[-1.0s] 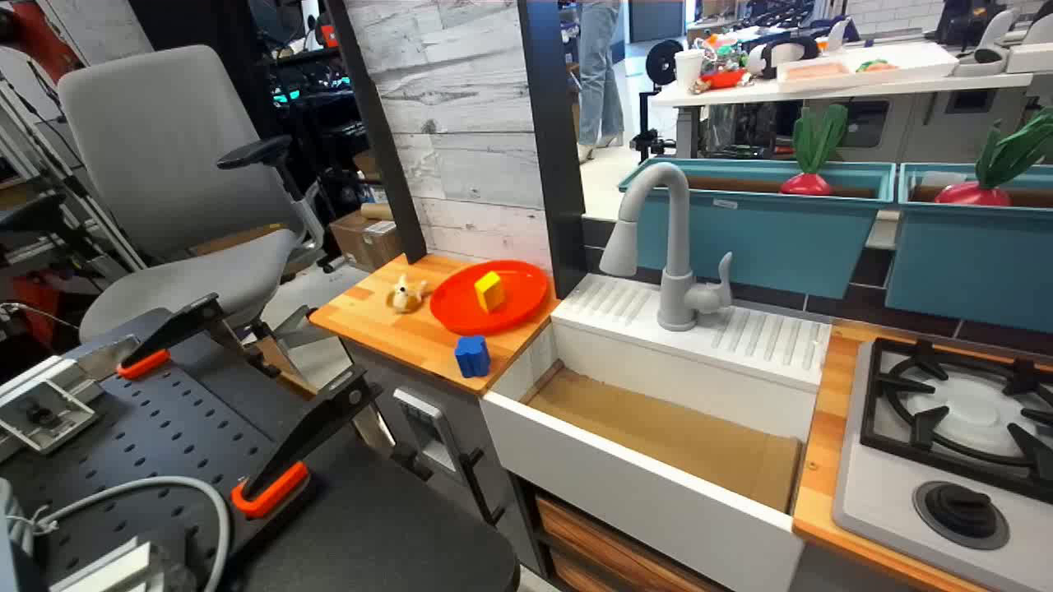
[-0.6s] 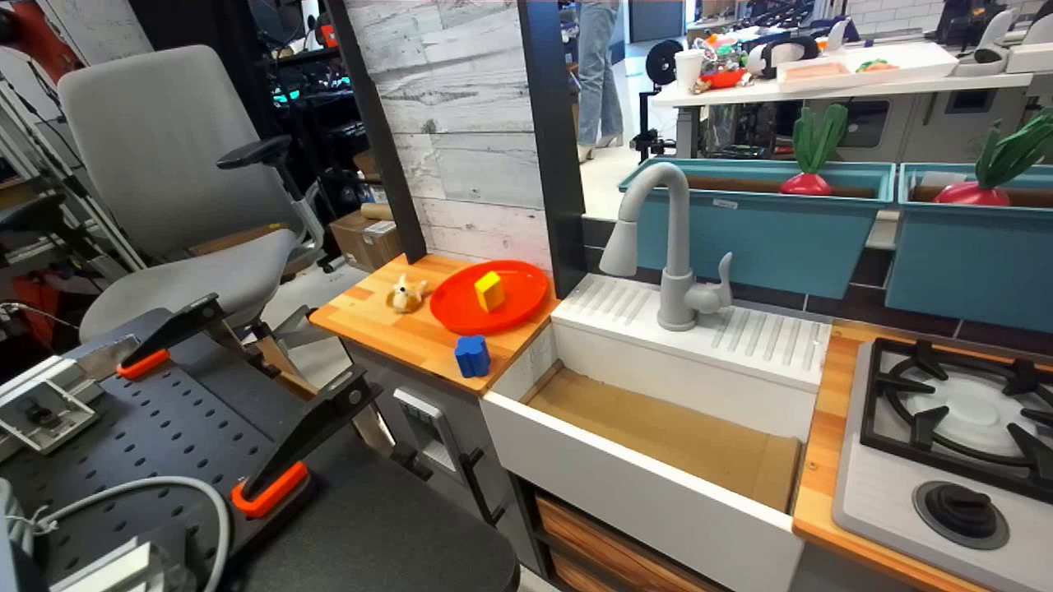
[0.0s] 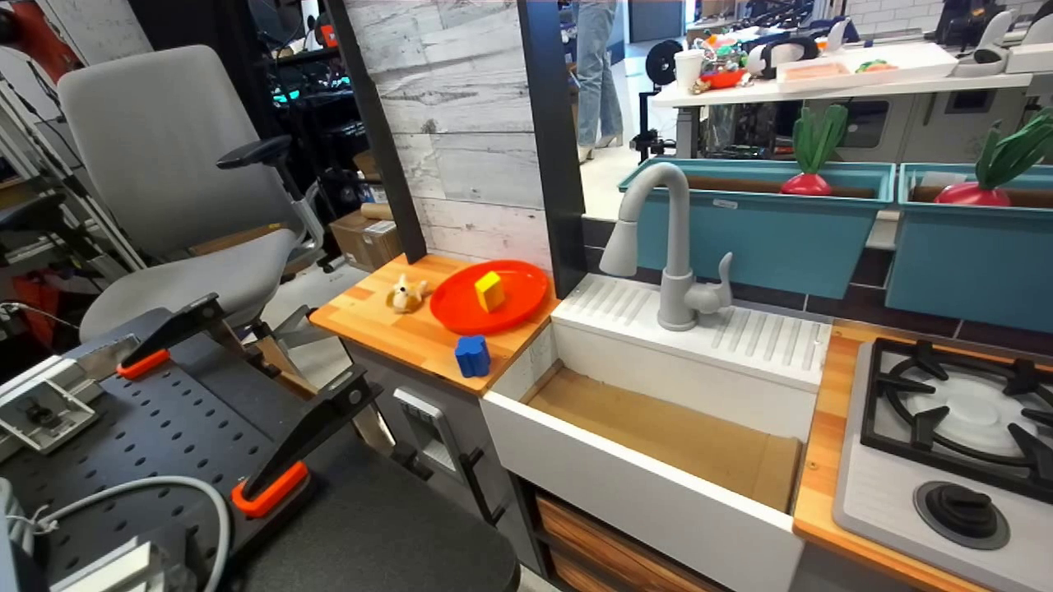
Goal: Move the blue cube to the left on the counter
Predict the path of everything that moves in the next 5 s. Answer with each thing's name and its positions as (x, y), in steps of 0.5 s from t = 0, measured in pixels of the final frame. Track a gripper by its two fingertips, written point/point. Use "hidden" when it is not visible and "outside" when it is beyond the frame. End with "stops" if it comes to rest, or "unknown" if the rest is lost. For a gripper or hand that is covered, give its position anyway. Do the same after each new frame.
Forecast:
blue cube: (472, 357) (472, 357) (472, 357) (472, 357) (474, 356) (480, 355) (485, 354) (488, 352) (426, 308) (378, 289) (369, 293)
gripper: outside (452, 139)/(356, 163) (470, 157)/(375, 178) (492, 279)/(413, 287) (510, 341)/(443, 346) (515, 359)/(463, 363) (508, 365)/(481, 367) (513, 364)/(486, 367) (454, 318)/(428, 325) (389, 286)/(365, 294) (387, 304)/(363, 311)

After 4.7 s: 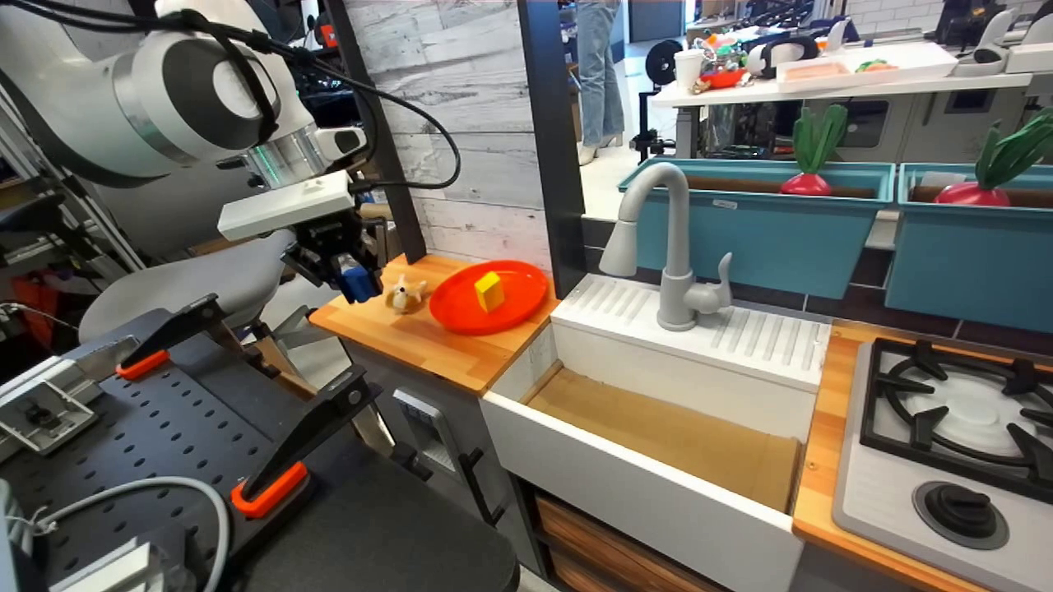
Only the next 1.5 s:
blue cube: (359, 285) (377, 299) (393, 312) (393, 312)
gripper: (380, 291)/(356, 298) (399, 317)/(376, 324) (415, 319)/(385, 328) (422, 308)/(368, 324)

